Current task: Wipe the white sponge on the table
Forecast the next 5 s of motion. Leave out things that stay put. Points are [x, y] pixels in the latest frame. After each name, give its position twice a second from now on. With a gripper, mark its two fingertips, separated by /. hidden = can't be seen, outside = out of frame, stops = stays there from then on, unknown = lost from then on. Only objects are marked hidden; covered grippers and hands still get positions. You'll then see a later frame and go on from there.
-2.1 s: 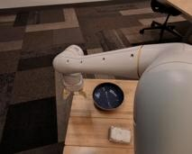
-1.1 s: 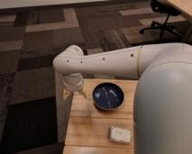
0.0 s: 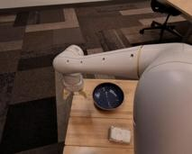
robot's right gripper: [67, 101]/[86, 99] [67, 101]/[86, 99] [67, 101]/[86, 99] [67, 101]/[86, 99] [67, 101]/[86, 99] [71, 101]/[90, 99] [81, 105]/[100, 105] [93, 110]/[112, 112] [93, 111]/[112, 113] [97, 116]/[116, 119] [108, 123]/[128, 126]

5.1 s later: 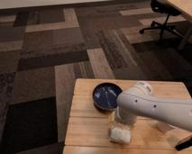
white sponge: [120, 135] [120, 135] [120, 135] [120, 135] [120, 135] [120, 135] [119, 134] [118, 130] [117, 126] [117, 126] [116, 125]
robot's right gripper: [110, 125]/[131, 128] [120, 129]/[124, 130] [120, 134]/[121, 134] [119, 139]/[121, 139] [124, 138]/[126, 139] [123, 140]/[125, 140] [118, 134]/[119, 134] [120, 126]/[121, 126] [129, 129]/[130, 129] [124, 131]/[126, 131] [122, 130]/[124, 130]

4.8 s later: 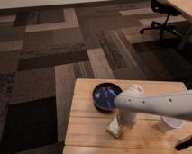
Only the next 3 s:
white sponge: [117, 126] [114, 124] [103, 118] [88, 115] stops
robot's right gripper: [123, 130]/[125, 130] [118, 126]/[119, 126] [105, 122]/[107, 122] [94, 116]/[95, 116] [91, 111]/[92, 110] [93, 109]/[94, 108] [94, 111]/[96, 111]

